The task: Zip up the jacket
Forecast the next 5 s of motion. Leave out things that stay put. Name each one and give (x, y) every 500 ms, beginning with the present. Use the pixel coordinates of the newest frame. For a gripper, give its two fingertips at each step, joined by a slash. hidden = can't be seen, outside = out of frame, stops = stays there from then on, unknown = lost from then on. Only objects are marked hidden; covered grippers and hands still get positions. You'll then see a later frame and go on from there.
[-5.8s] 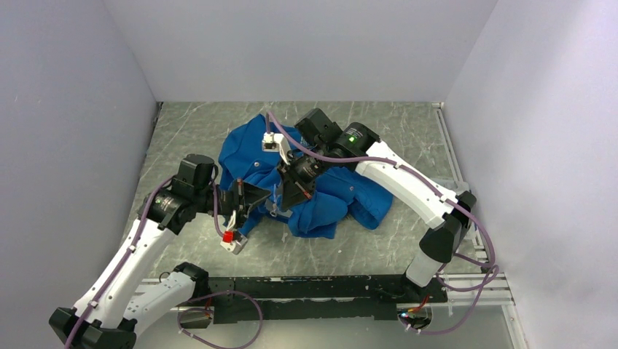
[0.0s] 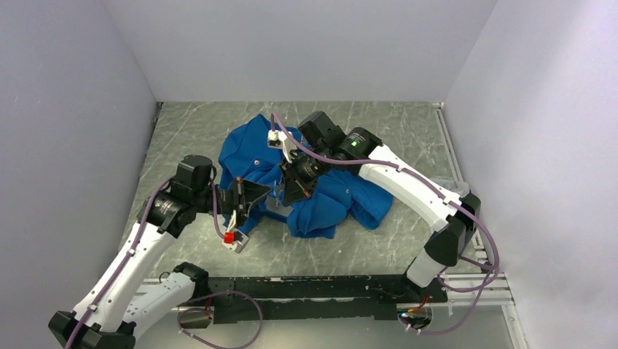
robot's left gripper: (270, 191)/(270, 191) (270, 192)/(270, 192) (270, 193)/(270, 193) (272, 231)/(271, 232) (279, 254)/(274, 258) (279, 254)/(273, 259) (281, 250)/(275, 255) (282, 244)/(275, 251) (280, 246)/(273, 254) (280, 249)/(274, 254) (280, 251)/(279, 251)
robot's right gripper: (284, 203)/(284, 202) (285, 204)/(285, 203) (284, 202)/(284, 202) (317, 202)/(317, 202) (317, 201)/(318, 200) (316, 201)/(316, 201) stops

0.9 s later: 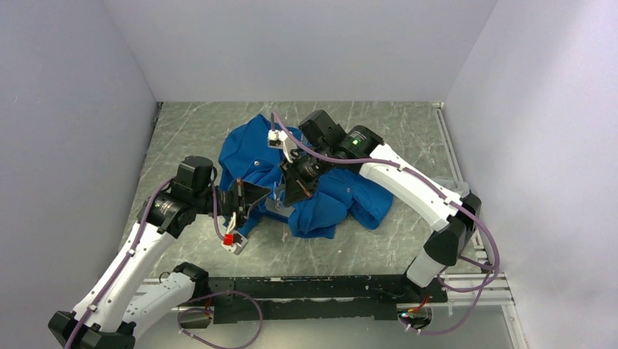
robot's left gripper: (270, 193)/(270, 193) (272, 220)/(271, 221) (278, 252)/(274, 256) (278, 255)/(273, 259) (280, 253)/(274, 258) (282, 244)/(275, 252) (280, 246)/(273, 254) (280, 249)/(274, 254) (279, 251)/(278, 252) (283, 235)/(283, 236) (208, 71)/(208, 72)
robot's right gripper: (285, 203)/(285, 203) (309, 203)/(309, 203) (317, 200)/(317, 199) (317, 201)/(317, 201) (315, 202)/(315, 202) (314, 203)/(315, 203) (315, 203)/(315, 203) (314, 203)/(315, 203) (314, 205)/(314, 205) (317, 200)/(318, 200) (366, 101)/(366, 101)

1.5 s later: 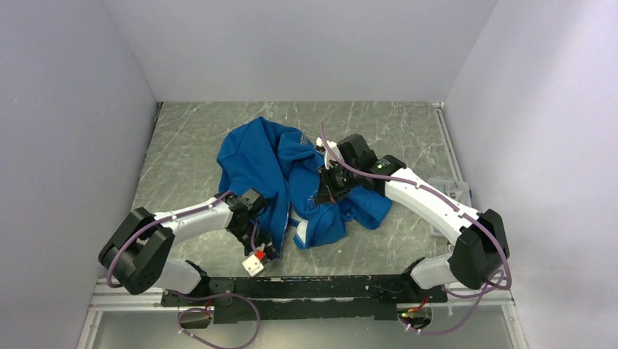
robot's left gripper: (278, 255)/(273, 259) (280, 253)/(274, 258) (282, 244)/(275, 252) (280, 246)/(273, 254) (280, 249)/(274, 254) (279, 251)/(278, 252) (283, 235)/(283, 235) (207, 71)/(207, 71) (242, 136)/(242, 136) (261, 165)/(261, 166) (264, 160)/(264, 160)
robot's right gripper: (317, 201)/(317, 201) (315, 202)/(315, 202) (314, 203)/(315, 203) (315, 203)/(315, 203) (314, 203)/(315, 203) (314, 205)/(314, 205) (318, 200)/(318, 200) (367, 100)/(367, 100) (289, 165)/(289, 165) (293, 189)/(293, 188) (282, 180)/(282, 180)

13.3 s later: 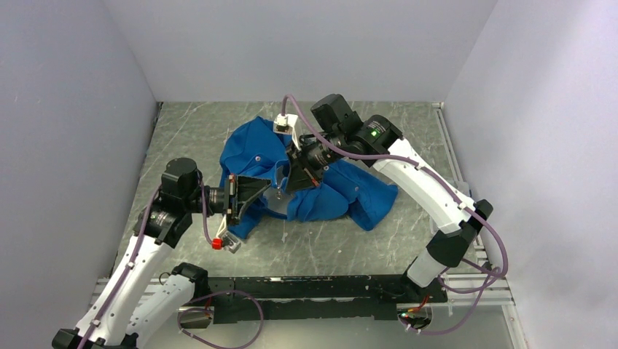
robot's left gripper: (271, 183)/(271, 184) (272, 187)/(272, 187) (273, 193)/(273, 193) (275, 194)/(275, 194) (275, 195)/(275, 195) (274, 195)/(274, 195) (276, 197)/(276, 198) stops
robot's right gripper: (286, 190)/(286, 190) (285, 198)/(285, 197) (286, 201)/(286, 200) (288, 196)/(288, 196) (285, 199)/(285, 199) (283, 198)/(283, 198) (283, 194)/(283, 194) (286, 203)/(286, 202) (287, 209)/(287, 209) (285, 210)/(285, 209) (292, 215)/(292, 214)

